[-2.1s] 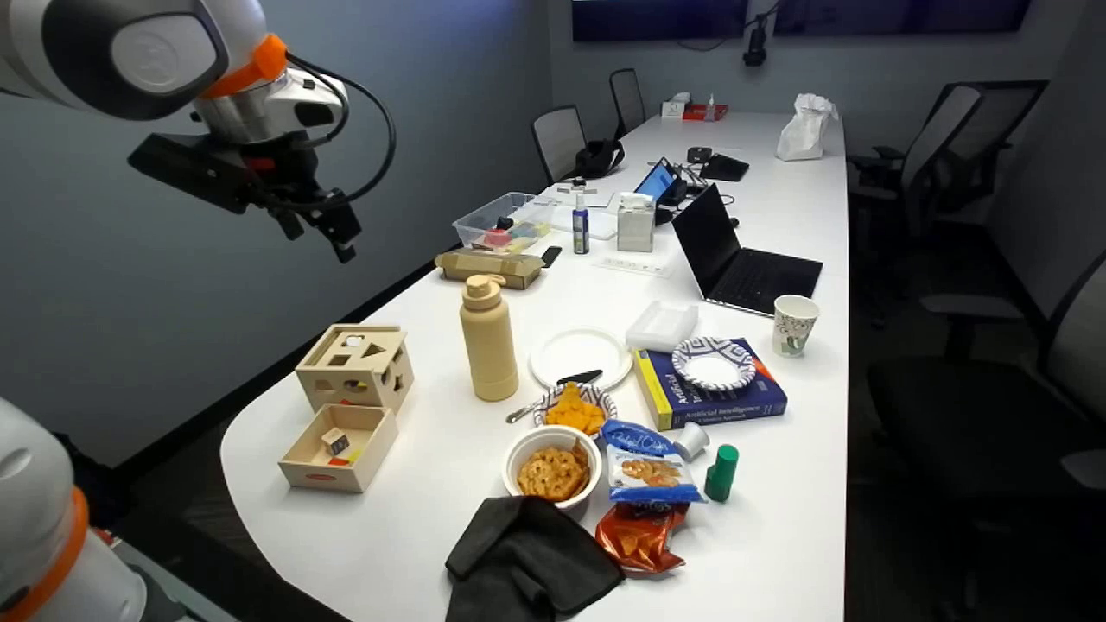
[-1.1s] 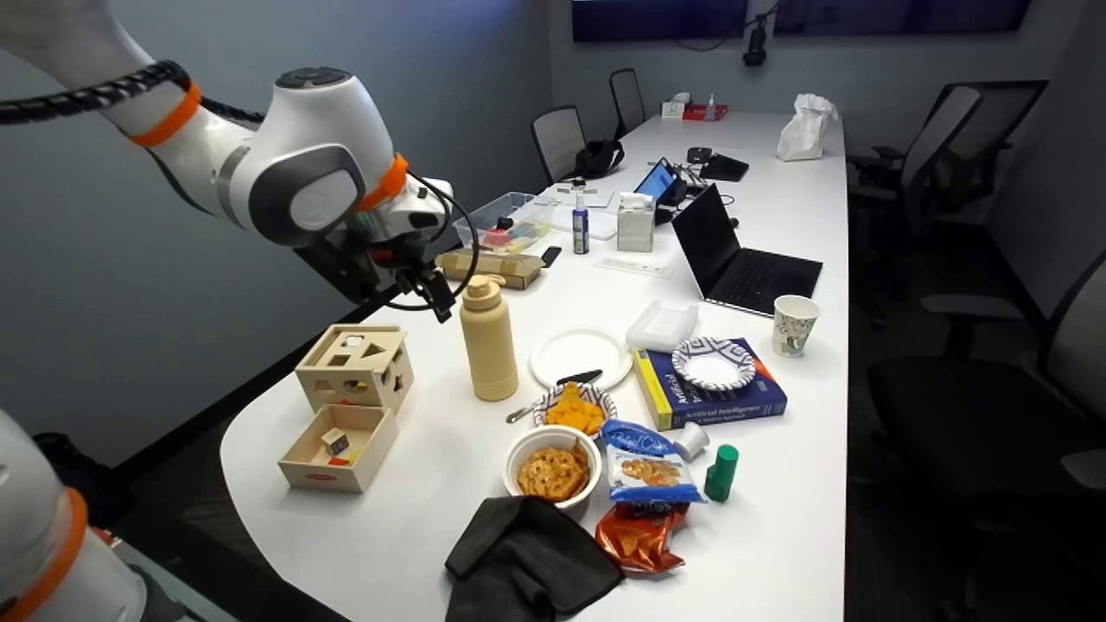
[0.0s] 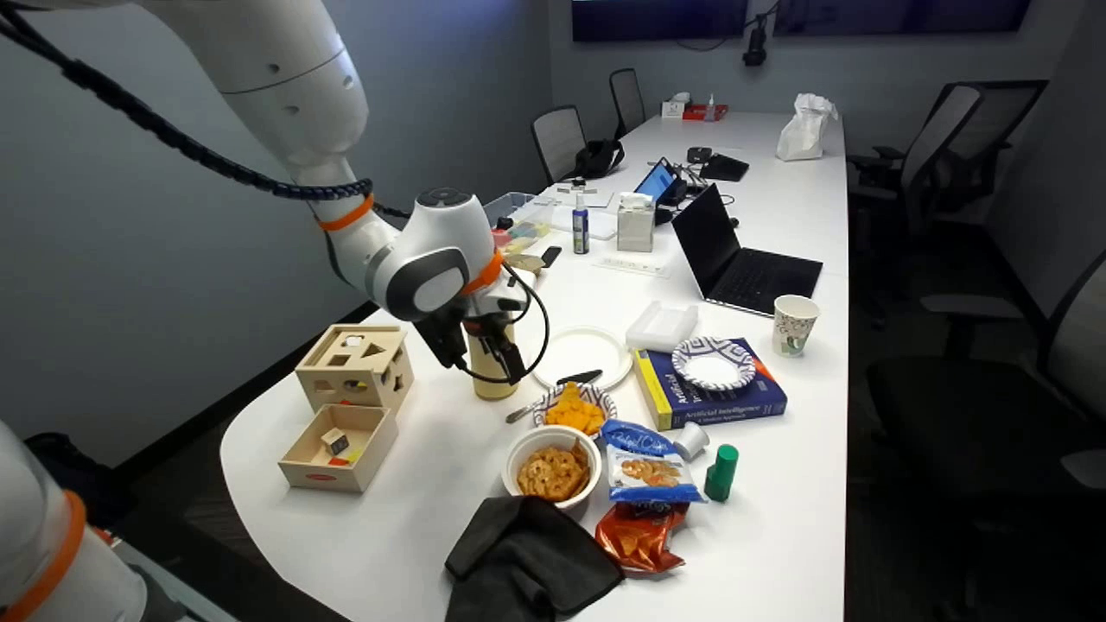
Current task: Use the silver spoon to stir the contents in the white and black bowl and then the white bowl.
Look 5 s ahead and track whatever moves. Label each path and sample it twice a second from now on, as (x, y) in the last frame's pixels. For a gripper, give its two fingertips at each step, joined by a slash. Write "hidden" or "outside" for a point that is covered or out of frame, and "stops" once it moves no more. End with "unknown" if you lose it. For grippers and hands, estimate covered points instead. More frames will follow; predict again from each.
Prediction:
gripper: (514, 380)/(489, 352) (528, 399)/(505, 371) (532, 412)/(511, 384) (541, 422)/(520, 393) (548, 416)/(529, 386) (565, 397)/(546, 367) (540, 397)/(524, 366) (542, 405)/(528, 373) (541, 411)/(527, 379) (543, 413)/(529, 382) (542, 414)/(534, 394)

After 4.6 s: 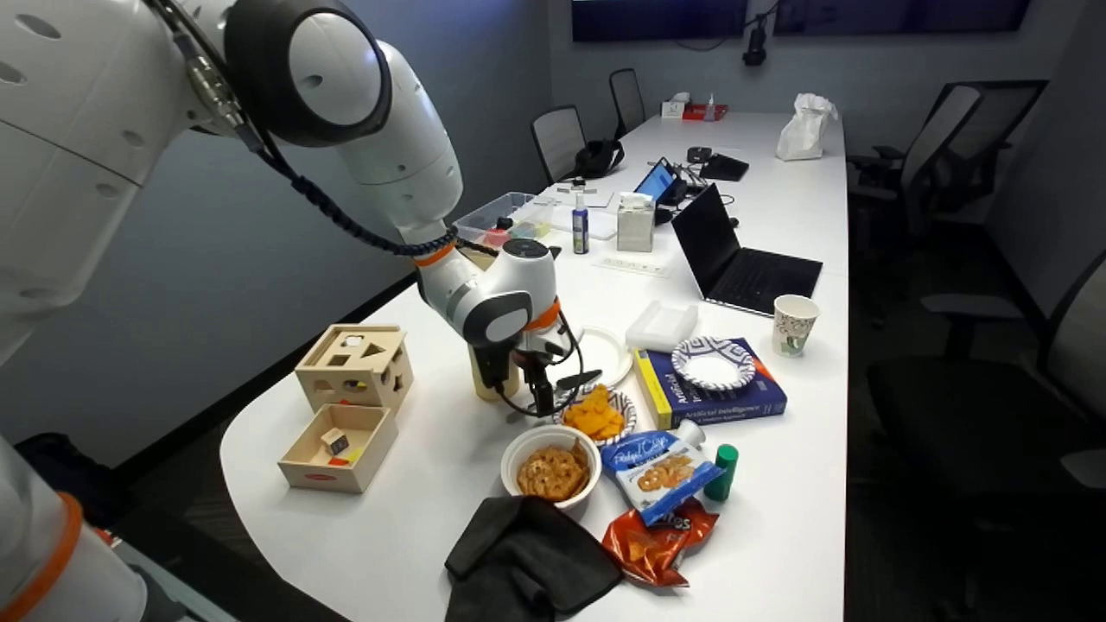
gripper: (543, 414)/(530, 383) (542, 413)/(536, 397) (541, 406)/(540, 402) (541, 405)/(539, 401) (542, 378)/(540, 374) (543, 375)/(539, 364) (541, 395)/(530, 366) (541, 409)/(530, 374) (538, 410)/(527, 375) (537, 408)/(529, 375) (535, 403)/(532, 392)

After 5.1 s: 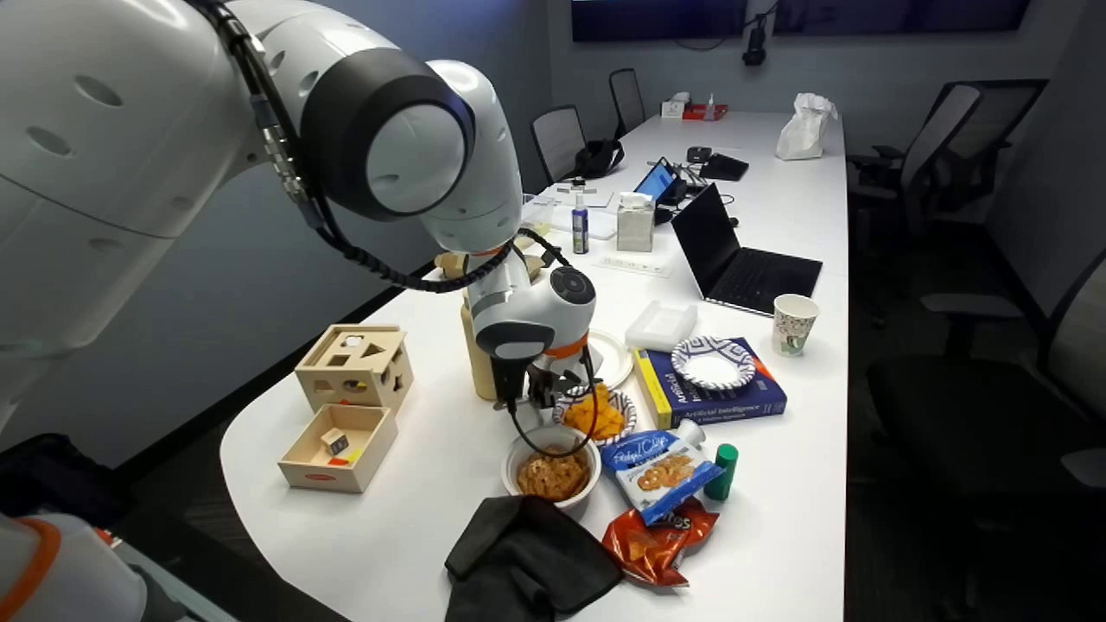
silver utensil: (548, 390) (548, 387) (548, 383) (548, 376) (546, 355) (541, 351) (536, 375) (533, 372) (540, 380) (548, 388) (555, 396)
gripper: (534, 402)/(532, 394) (533, 393)/(533, 392) (534, 392)/(533, 391) (535, 386)/(535, 384) (535, 361)/(535, 360) (531, 353)/(531, 352) (520, 377)/(520, 375) (512, 373)/(512, 371) (527, 383)/(527, 381) (537, 393)/(537, 391) (544, 397)/(544, 396)

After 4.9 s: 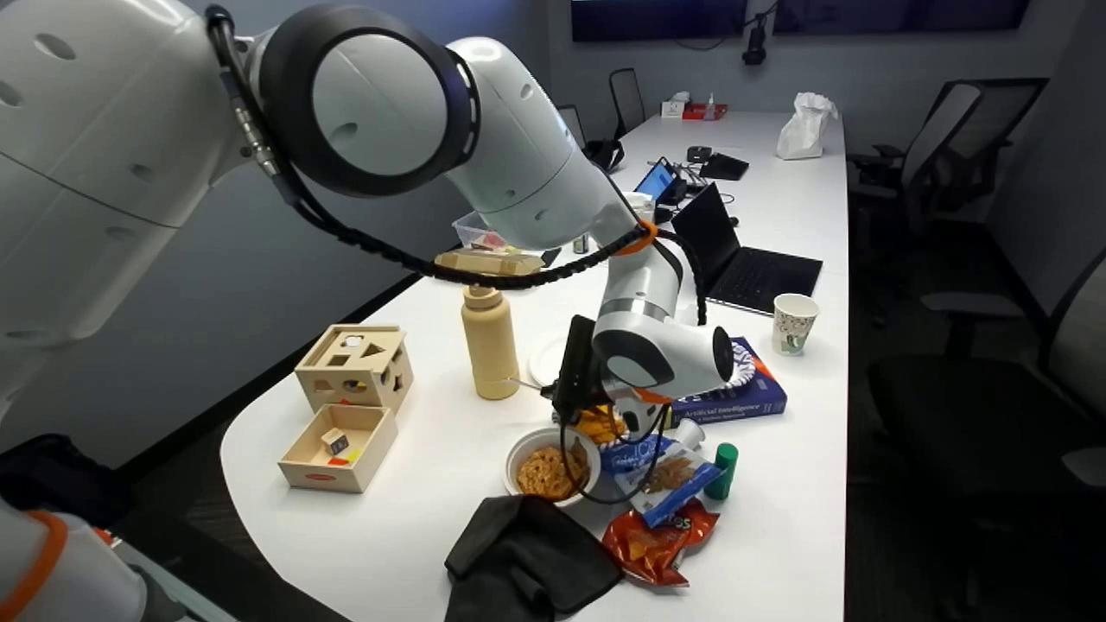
gripper: (544, 398)/(544, 396) (527, 385)/(527, 384) (521, 386)/(522, 384) (538, 394)/(539, 393) (546, 395)/(546, 393) (523, 384)/(524, 382) (525, 397)/(525, 396) (539, 398)/(539, 397) (525, 385)/(525, 384) stops

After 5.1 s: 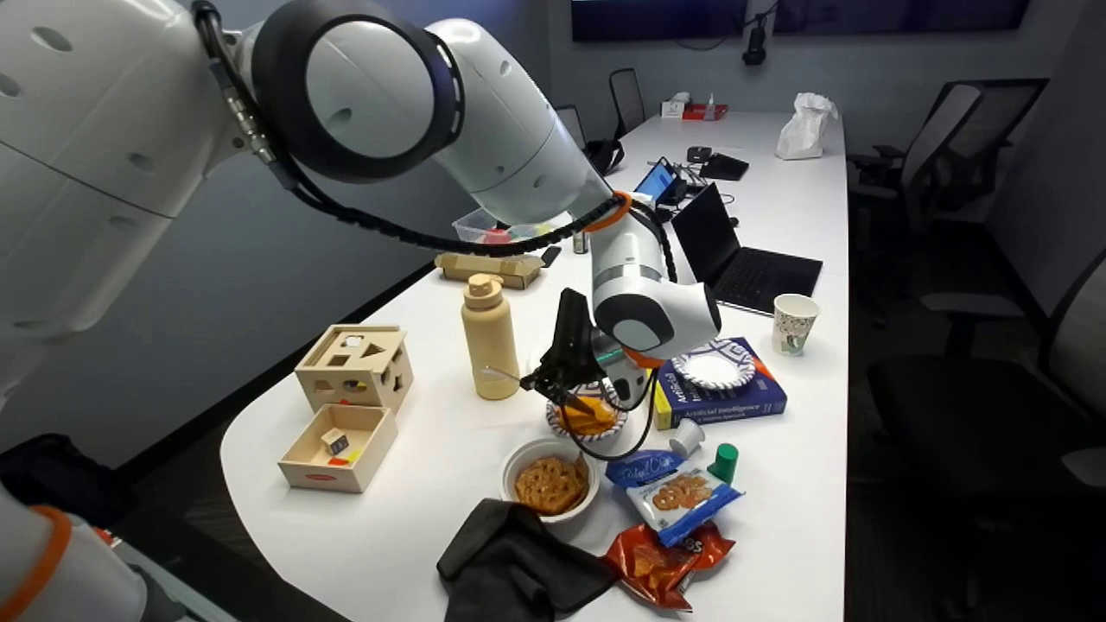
silver utensil: (543, 389) (554, 395) (545, 388) (538, 373) (516, 391) (492, 416) (484, 427) (488, 439) (494, 444) (493, 432) (493, 420)
gripper: (524, 389)/(524, 388) (537, 394)/(537, 392) (526, 388)/(526, 386) (522, 374)/(522, 372) (502, 385)/(502, 383) (472, 416)/(472, 414) (468, 425)/(468, 423) (467, 438)/(468, 436) (489, 452)/(490, 450) (499, 435)/(499, 433) (479, 413)/(480, 411)

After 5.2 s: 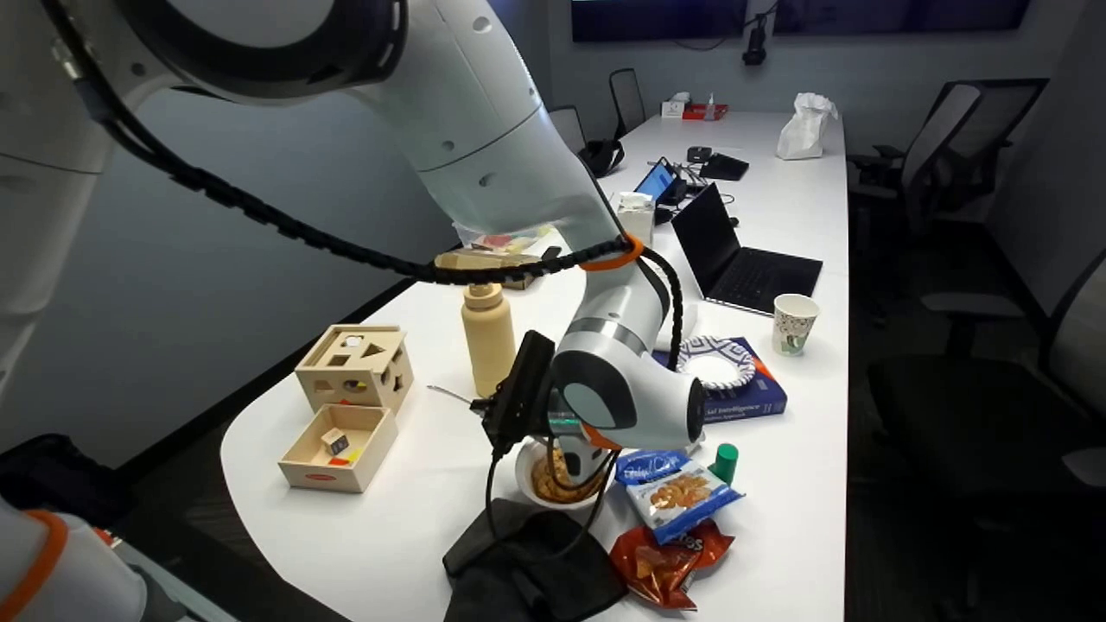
silver utensil: (493, 415) (504, 422) (516, 429) (521, 428) (512, 416) (510, 422) (522, 429) (524, 420) (518, 411) (523, 416) (527, 420)
white bowl of pretzels: (563, 479) (571, 479) (579, 480) (583, 479) (578, 475) (576, 473) (577, 473) (577, 472) (579, 470) (584, 471) (589, 472)
gripper: (473, 411)/(474, 409) (477, 430)/(477, 428) (494, 439)/(495, 437) (508, 428)/(509, 426) (494, 411)/(495, 409) (492, 419)/(493, 417) (507, 430)/(508, 428) (512, 417)/(512, 415) (495, 408)/(496, 406) (501, 423)/(502, 421) (509, 416)/(510, 414)

